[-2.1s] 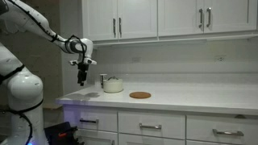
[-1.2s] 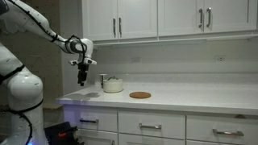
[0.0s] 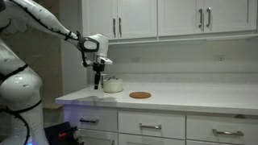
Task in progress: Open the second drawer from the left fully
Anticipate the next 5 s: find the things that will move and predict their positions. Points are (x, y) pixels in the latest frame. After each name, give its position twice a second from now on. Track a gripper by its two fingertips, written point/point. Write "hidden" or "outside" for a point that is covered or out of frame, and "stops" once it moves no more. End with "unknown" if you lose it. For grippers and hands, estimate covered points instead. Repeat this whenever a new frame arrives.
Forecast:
gripper: (97, 89)/(97, 85) (101, 93)/(103, 88) (105, 97)/(109, 91) (110, 103)/(114, 96) (111, 112)/(117, 103) (112, 123)/(119, 112) (114, 129)/(121, 116) (119, 130)/(123, 115) (127, 134)/(129, 119) (134, 134)/(135, 120) (141, 134)/(140, 120)

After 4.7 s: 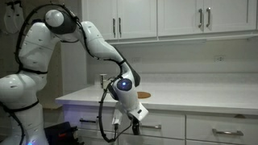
gripper: (138, 134)/(138, 120) (144, 135)/(143, 121) (147, 139)/(145, 125) (149, 136)/(147, 122) (149, 136)/(148, 122) (149, 141)/(147, 128) (149, 141)/(147, 129) (148, 142)/(147, 129) stops

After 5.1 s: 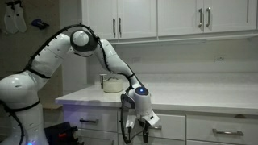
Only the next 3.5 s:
white drawer with metal handle: (152, 126) (152, 128) (153, 131) (154, 133) (154, 134) (154, 135) (155, 137) (155, 138)
gripper: (147, 143)/(146, 130) (147, 143)/(146, 132) outside outside outside outside outside outside

